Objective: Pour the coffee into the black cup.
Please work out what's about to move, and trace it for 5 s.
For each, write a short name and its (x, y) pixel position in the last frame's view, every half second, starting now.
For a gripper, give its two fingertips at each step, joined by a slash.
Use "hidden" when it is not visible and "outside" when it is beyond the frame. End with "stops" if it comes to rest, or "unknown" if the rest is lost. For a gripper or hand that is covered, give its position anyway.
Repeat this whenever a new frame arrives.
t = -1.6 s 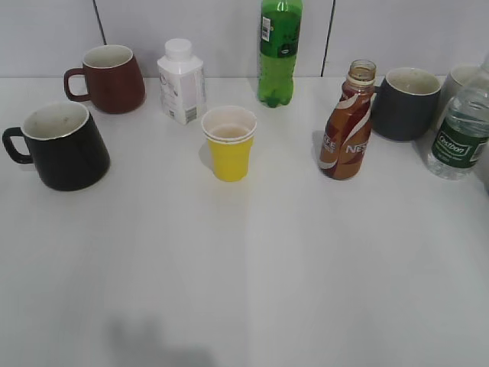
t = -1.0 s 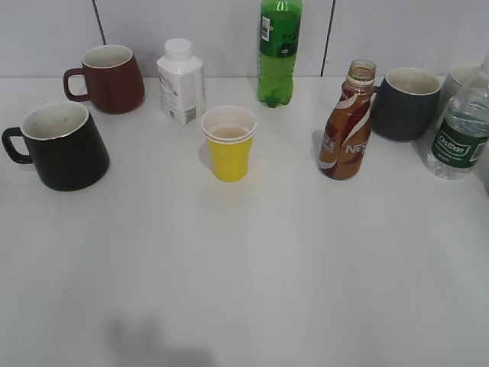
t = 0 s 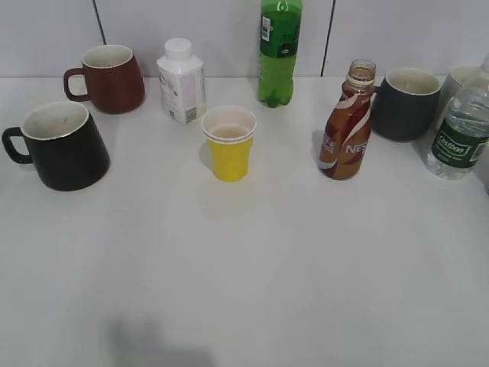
black mug with white interior: (63, 146) (63, 146) (63, 146) (63, 146) (63, 146) (63, 146) (63, 145) (63, 145) (65, 143) (69, 139) (78, 132)
robot's left gripper: outside outside outside outside outside outside/(8, 160) outside/(24, 143) (2, 138)/(33, 139) (7, 134)/(35, 137) (35, 127)/(45, 129) (47, 111)/(49, 112)

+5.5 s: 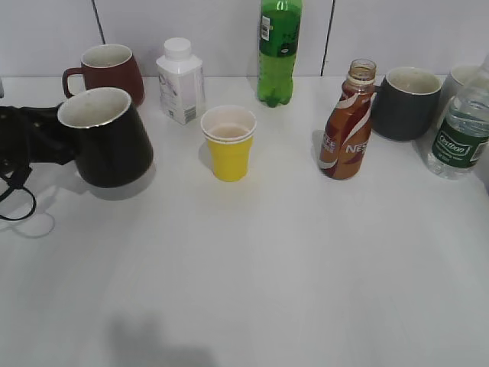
black mug with white interior: (102, 137) (140, 147) (162, 154) (162, 154) (162, 153) (162, 153) (162, 153) (162, 153) (162, 153) (162, 153) (193, 156)
brown Nescafe coffee bottle: (348, 124) (348, 124) (348, 124) (348, 124) (348, 124) (348, 124) (348, 124) (348, 123) (349, 121) (351, 117) (358, 84)
robot's left gripper: (85, 111)/(87, 112) (158, 108)/(159, 109) (167, 118)/(168, 119) (167, 117)/(168, 118) (167, 116)/(168, 118) (167, 116)/(168, 118) (167, 116)/(168, 118) (167, 116)/(168, 118) (167, 116)/(168, 118) (167, 116)/(168, 118) (197, 125)/(198, 126)
robot's right gripper: outside outside outside outside (460, 43)/outside (365, 119)/(414, 108) (337, 158)/(381, 148) (327, 150)/(368, 143) (316, 143)/(353, 137) (318, 138)/(351, 132) (330, 89)/(368, 73)

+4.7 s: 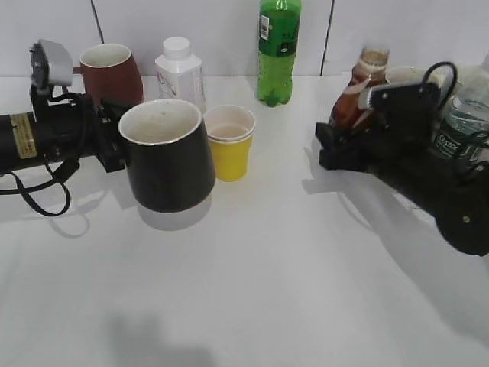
black mug with white interior: (164, 154) (210, 157) (259, 157) (280, 160) (279, 168) (277, 174) (276, 180) stops
brown Nescafe coffee bottle: (354, 109) (361, 69) (366, 48) (365, 48) (362, 54) (362, 59) (361, 62) (360, 63) (360, 63) (360, 56) (361, 42)
robot's left gripper: (169, 117)/(170, 119) (216, 120)/(217, 122) (281, 104)/(282, 107) (293, 104)/(294, 106) (286, 117)/(287, 119) (288, 129)/(289, 131) (289, 128)/(290, 131) stops
robot's right gripper: (321, 129)/(354, 123) (323, 89)/(360, 59) (340, 70)/(374, 23) (345, 70)/(369, 15) (349, 70)/(365, 14) (351, 69)/(363, 14) (352, 69)/(363, 14) (352, 69)/(362, 14) (353, 68)/(361, 13) (353, 64)/(361, 9) (350, 43)/outside

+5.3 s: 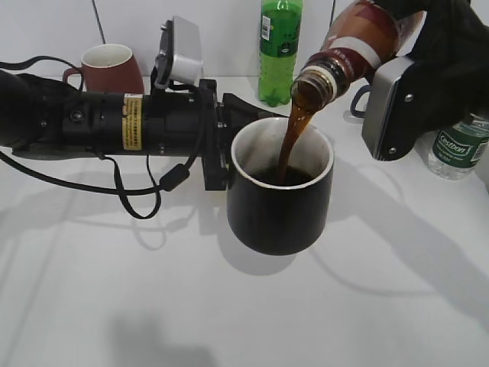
black mug with white interior: (276, 183) (275, 185) (275, 186) (275, 187) (276, 184) (275, 173) (233, 142) (133, 90) (91, 92) (89, 108) (95, 129)
brown Nescafe coffee bottle: (361, 44) (360, 46) (360, 48) (359, 49) (359, 47) (362, 37) (372, 28) (384, 27) stops
robot's left gripper: (293, 129)/(294, 131) (293, 130)/(294, 132) (293, 131)/(294, 133) (293, 132)/(294, 134) (293, 132)/(294, 134) (294, 120)/(294, 122) (258, 80)/(259, 82) (130, 47)/(131, 49) (71, 59)/(73, 60) (59, 90)/(61, 90) (67, 106)/(69, 107)
robot's right gripper: (351, 43)/outside (351, 42)/outside (352, 40)/outside (354, 38)/outside (354, 36)/outside (336, 48)/outside (326, 46)/(367, 9) (337, 55)/(379, 32) stops

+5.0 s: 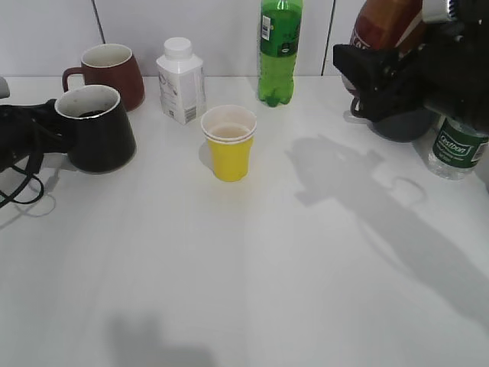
brown Nescafe coffee bottle: (387, 25) (387, 25) (390, 23) (372, 85) (361, 115) (356, 121) stops
robot's left gripper: (67, 106)/(69, 107) (67, 109)/(71, 110) (55, 117)/(71, 120) (36, 114)/(54, 117) (38, 93)/(56, 99) (40, 95)/(58, 101) (50, 122)/(77, 130) (36, 143)/(73, 143) outside/(28, 130) outside outside
robot's right gripper: (340, 53)/(382, 32) (340, 53)/(382, 32) (343, 52)/(385, 34) (339, 97)/(377, 91) (325, 141)/(359, 136) (324, 143)/(366, 137) (340, 165)/(384, 158) (362, 165)/(407, 156) (411, 141)/(464, 132) outside outside

